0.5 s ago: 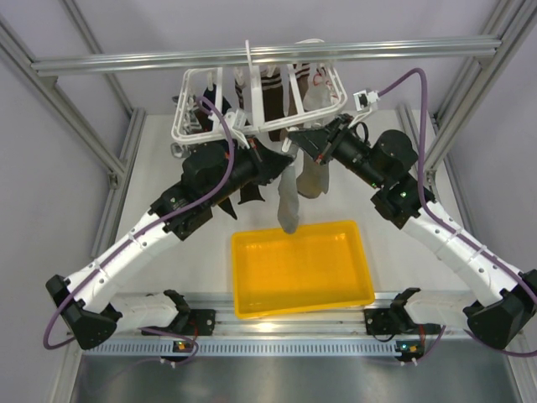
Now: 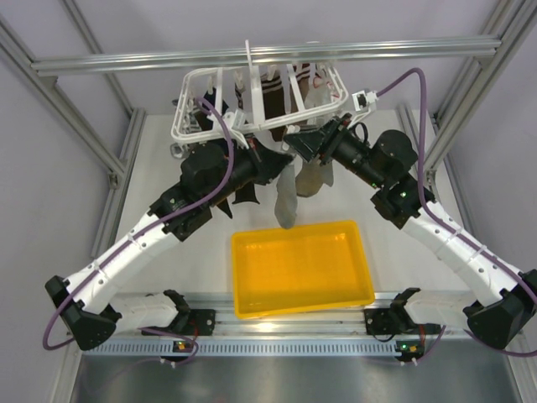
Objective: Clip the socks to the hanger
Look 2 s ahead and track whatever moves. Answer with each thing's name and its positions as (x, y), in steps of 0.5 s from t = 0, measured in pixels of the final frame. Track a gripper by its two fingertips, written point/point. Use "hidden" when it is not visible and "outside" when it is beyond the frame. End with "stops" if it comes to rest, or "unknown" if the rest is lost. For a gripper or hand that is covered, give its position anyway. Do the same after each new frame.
grey sock with white stripes: (286, 188) (279, 163) (280, 180) (276, 167) (280, 179)
robot's left gripper: (290, 157)/(291, 157) (270, 178)/(289, 183) (245, 193)/(269, 212) (171, 191)/(203, 201) (126, 208)/(162, 210)
robot's right gripper: (285, 135)/(295, 132) (287, 155)/(304, 147) (316, 182)/(337, 165) (369, 173)/(397, 164) (385, 193)/(419, 189)

